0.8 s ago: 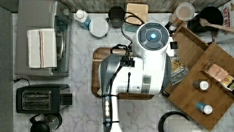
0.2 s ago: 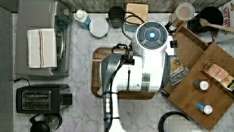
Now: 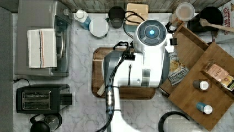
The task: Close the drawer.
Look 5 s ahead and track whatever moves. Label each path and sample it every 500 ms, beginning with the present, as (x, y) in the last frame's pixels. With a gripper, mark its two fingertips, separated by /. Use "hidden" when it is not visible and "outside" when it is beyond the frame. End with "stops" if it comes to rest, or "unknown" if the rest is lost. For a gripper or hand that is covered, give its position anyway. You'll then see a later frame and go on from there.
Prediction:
wooden drawer: (176, 60) (176, 60) (176, 60) (176, 60) (176, 60) (177, 61) (183, 66) (194, 74) (201, 81) stops
bag of potato chips: (173, 67) (173, 67) (173, 67) (173, 67) (173, 67) (173, 67) (178, 71) hidden hidden hidden hidden
gripper: (145, 54)/(142, 52) (143, 52)/(141, 50) (147, 44)/(144, 42) (151, 37)/(149, 34) (148, 41)/(146, 39) (151, 41)/(149, 39) (158, 44)/(155, 43) (165, 49)/(163, 48) (175, 57)/(173, 56) (181, 61)/(178, 60) (181, 61)/(178, 60)

